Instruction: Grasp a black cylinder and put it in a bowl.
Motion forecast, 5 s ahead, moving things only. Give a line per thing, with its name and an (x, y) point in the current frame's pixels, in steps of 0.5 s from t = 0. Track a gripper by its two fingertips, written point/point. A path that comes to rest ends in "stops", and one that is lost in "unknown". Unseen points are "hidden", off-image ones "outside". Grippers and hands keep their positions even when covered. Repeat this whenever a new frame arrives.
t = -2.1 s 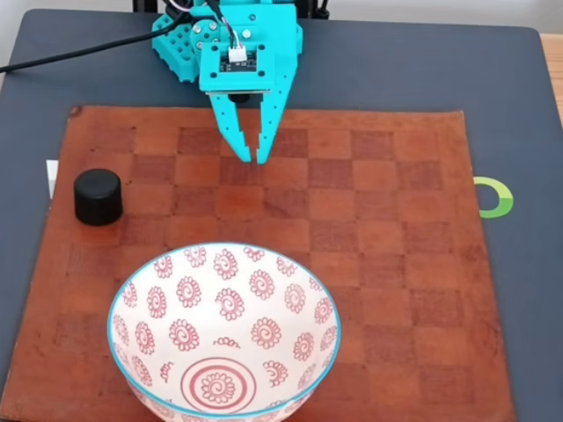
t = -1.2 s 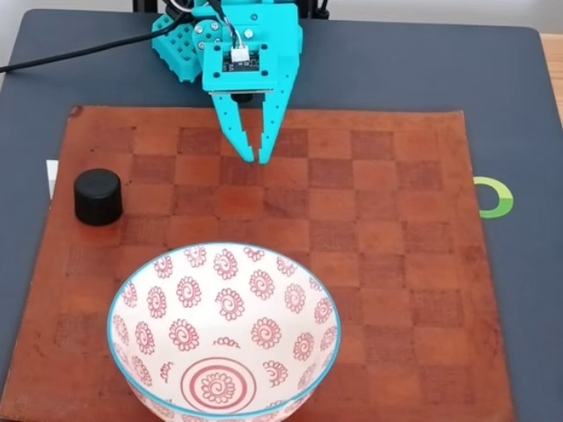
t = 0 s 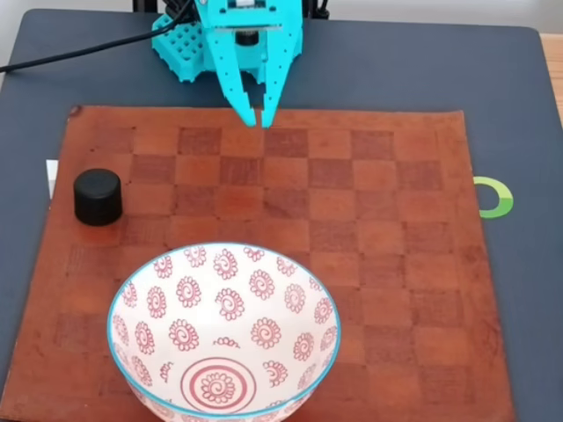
black cylinder: (98, 197) (98, 197) (98, 197) (98, 197) (98, 197) (98, 197) (100, 197) hidden hidden (99, 152) (131, 165)
turquoise gripper: (252, 125)/(266, 127) (229, 133)/(244, 135) (186, 138)/(213, 140) (83, 137)/(152, 138) (74, 164)/(140, 162) (69, 189)/(135, 185) (62, 202)/(124, 197) (67, 202)/(119, 195) (70, 202)/(119, 195) (71, 176)/(122, 168) (102, 173)/(157, 163)

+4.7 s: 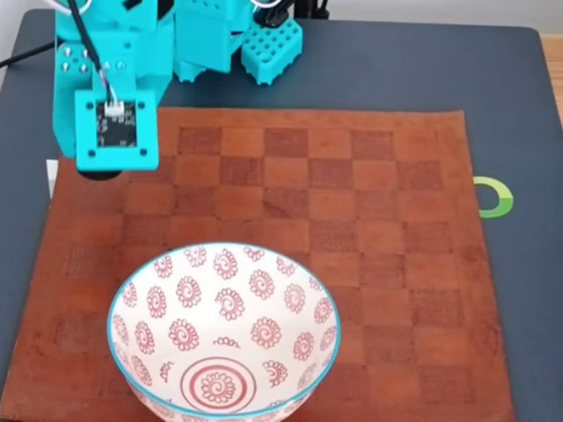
black cylinder: (99, 152) (151, 174) (203, 196) (226, 249) (219, 340) (214, 381) stops
turquoise gripper: (71, 158)/(125, 149) (122, 183)/(178, 173) (172, 208)/(232, 196) (195, 261)/(256, 247) (185, 306)/(255, 288) (181, 273)/(244, 257) (188, 198)/(230, 191) (195, 124)/(215, 125) (211, 97)/(226, 99) (229, 81)/(243, 84) (240, 96)/(255, 98)

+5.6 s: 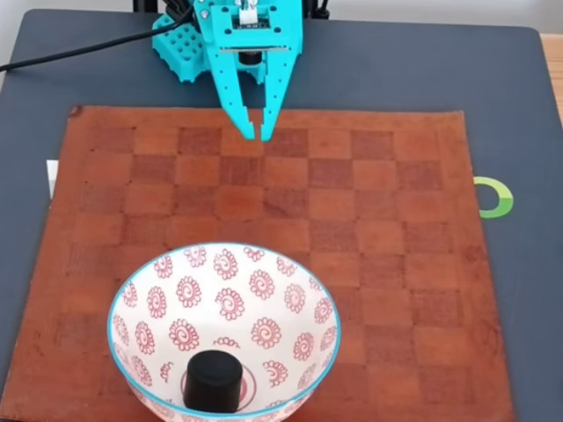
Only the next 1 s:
turquoise gripper: (250, 138)/(265, 140) (251, 148)/(265, 150) (251, 159)/(266, 161)

